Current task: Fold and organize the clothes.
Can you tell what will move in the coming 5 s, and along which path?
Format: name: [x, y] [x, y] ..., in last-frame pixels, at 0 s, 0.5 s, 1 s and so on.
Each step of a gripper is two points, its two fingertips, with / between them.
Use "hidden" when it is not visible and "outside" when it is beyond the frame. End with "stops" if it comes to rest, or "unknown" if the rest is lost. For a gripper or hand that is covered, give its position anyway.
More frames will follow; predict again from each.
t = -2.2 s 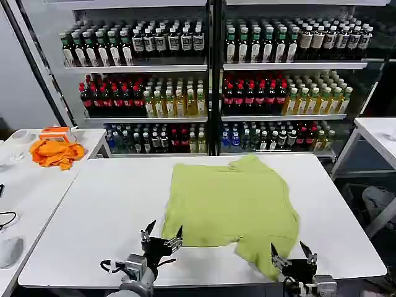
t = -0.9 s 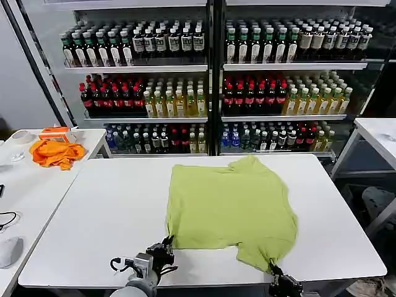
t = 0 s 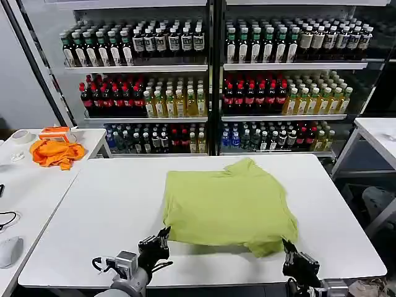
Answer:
green T-shirt: [230, 208] [228, 200] [226, 197] [226, 196] [227, 197] [228, 197] [228, 198] [230, 199] [228, 207] [220, 225] [216, 232]
robot's left gripper: [169, 226]/[170, 226] [174, 212]/[174, 212] [174, 203]/[174, 203] [164, 200]/[184, 203] [158, 205]/[179, 207] [166, 211]/[174, 212] [170, 216]/[171, 216] [172, 218]/[173, 218] [168, 225]/[169, 225] [154, 242]/[155, 242] [132, 253]/[156, 259]
robot's right gripper: [284, 234]/[284, 234] [282, 211]/[282, 211] [274, 199]/[274, 199] [260, 202]/[281, 198] [272, 206]/[293, 203] [287, 216]/[293, 215] [288, 222]/[288, 222] [290, 223]/[290, 223] [289, 233]/[289, 233] [278, 258]/[286, 257] [274, 256]/[298, 251]

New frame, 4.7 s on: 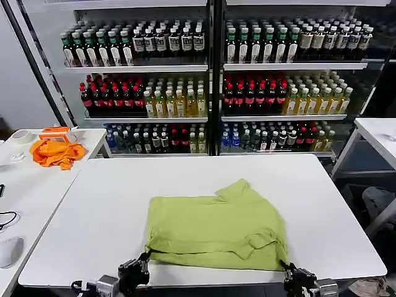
green T-shirt: [218, 231] [215, 232] [215, 232] [215, 232] [215, 232] [214, 231] [214, 231] [214, 234] [213, 238] [212, 243] [211, 245]
robot's left gripper: [144, 248]/[159, 251] [126, 246]/[149, 252] [123, 217]/[144, 221] [139, 198]/[158, 201] [156, 200]/[157, 201] [158, 203]/[159, 203] [158, 201]/[159, 201] [157, 197]/[157, 197] [154, 208]/[154, 208] [152, 223]/[157, 224] [137, 225]/[158, 229]
robot's right gripper: [272, 264]/[295, 260] [274, 245]/[297, 240] [265, 204]/[286, 201] [244, 186]/[263, 184] [240, 187]/[241, 187] [236, 188]/[236, 188] [238, 185]/[238, 185] [247, 180]/[247, 180] [256, 196]/[256, 196] [250, 219]/[271, 217] [254, 227]/[276, 225]

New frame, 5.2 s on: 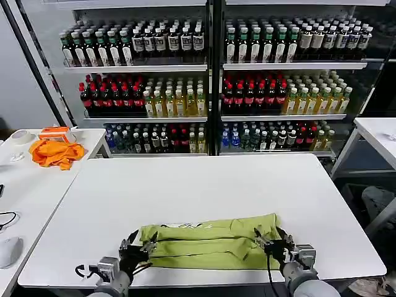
green T-shirt: [210, 244] [210, 244] [211, 244] [191, 242] [171, 239] [162, 239] [169, 241] [170, 241] [170, 241] [171, 241] [175, 241]
robot's left gripper: [137, 230]/[158, 232] [151, 237]/[151, 237] [151, 239]/[152, 239] [127, 228]/[128, 228] [83, 207]/[84, 207] [145, 210]/[146, 210] [173, 223]/[192, 220] [155, 219]/[176, 217] [133, 229]/[153, 225] [144, 234]/[150, 232] [151, 233]/[151, 233]
robot's right gripper: [255, 230]/[276, 228] [258, 234]/[279, 233] [259, 234]/[280, 233] [262, 228]/[284, 227] [262, 226]/[283, 225] [263, 225]/[285, 223] [262, 226]/[284, 224] [260, 225]/[281, 223] [261, 225]/[283, 223] [263, 224]/[285, 222] [265, 224]/[287, 223]

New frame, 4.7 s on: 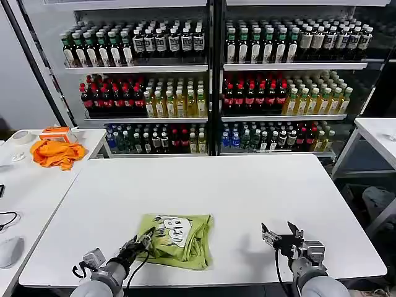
green T-shirt: [172, 241] [177, 241] [139, 231] [71, 216] [92, 218] [128, 221] [150, 226] [157, 229] [157, 229] [158, 229] [160, 228]
robot's left gripper: [148, 233]/[150, 232] [152, 232]/[152, 232] [120, 216]/[121, 216] [48, 186]/[49, 186] [92, 204]/[93, 204] [147, 212]/[148, 212] [177, 213]/[197, 227] [173, 202]/[196, 209] [123, 198]/[147, 197] [107, 203]/[132, 199] [107, 204]/[131, 199]
robot's right gripper: [263, 224]/[285, 222] [265, 223]/[287, 222] [265, 221]/[287, 220] [264, 220]/[285, 218] [269, 221]/[291, 220] [272, 221]/[294, 221] [267, 221]/[289, 220] [243, 217]/[264, 216] [196, 226]/[215, 224] [188, 235]/[189, 235] [190, 232]/[190, 232]

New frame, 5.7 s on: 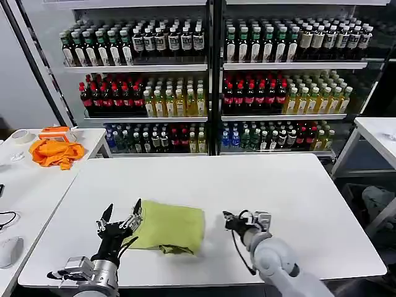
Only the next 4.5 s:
green T-shirt: [163, 227] [163, 227] [163, 227] [169, 225] [176, 222] [184, 220] [223, 208] stops
robot's left gripper: [113, 204]/[137, 199] [118, 204]/[142, 200] [119, 205]/[142, 201] [119, 206]/[142, 202] [119, 206]/[143, 202] [121, 207]/[145, 203] [127, 207]/[149, 204] [126, 208]/[149, 206] [123, 207]/[147, 207] [125, 205]/[150, 206]
robot's right gripper: [221, 214]/[221, 214] [204, 220]/[222, 218] [184, 229]/[203, 226] [190, 230]/[190, 230] [191, 229]/[191, 229] [204, 222]/[204, 222] [237, 212]/[256, 207] [257, 196]/[276, 190] [259, 195]/[281, 190] [263, 205]/[286, 202]

